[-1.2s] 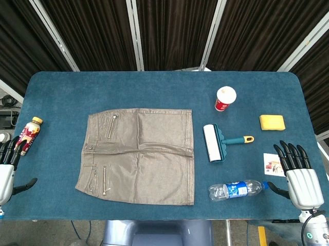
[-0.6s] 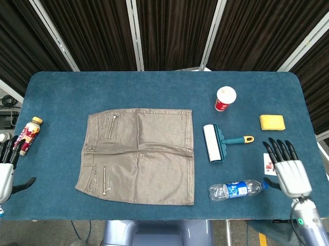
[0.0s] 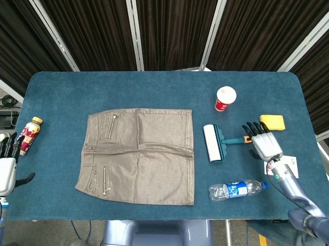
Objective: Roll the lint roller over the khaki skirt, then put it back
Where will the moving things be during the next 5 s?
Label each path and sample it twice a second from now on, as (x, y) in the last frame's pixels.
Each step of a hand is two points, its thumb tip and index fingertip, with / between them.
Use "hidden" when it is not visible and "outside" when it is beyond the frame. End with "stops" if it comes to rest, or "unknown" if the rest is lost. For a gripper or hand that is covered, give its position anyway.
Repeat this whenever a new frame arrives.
teal lint roller: (221, 142) (221, 142) (220, 142) (219, 140) (202, 149) (174, 163) (159, 169) (178, 155) (180, 155) (163, 171) (160, 172)
right robot hand: (250, 150)/(243, 126) (240, 147)/(232, 127) (233, 143)/(226, 129) (232, 141)/(226, 131) (215, 147)/(209, 138) (185, 157)/(180, 149) (165, 161)/(162, 154) (183, 149)/(181, 142) (185, 151)/(183, 143) (167, 165)/(164, 158) (163, 165)/(160, 158)

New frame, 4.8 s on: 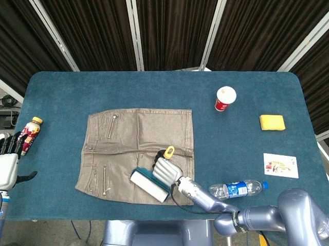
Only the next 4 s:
teal lint roller: (153, 179) (173, 160) (180, 157) (163, 175) (166, 173) (194, 152) (222, 137) (225, 138) (225, 138)
right robot hand: (156, 172)/(153, 166) (177, 155)/(174, 148) (185, 153)/(182, 145) (167, 169)/(164, 162) (169, 166)/(166, 159) (199, 148)/(197, 140) (229, 137)/(227, 128) (230, 138)/(227, 120) (256, 156)/(250, 122)

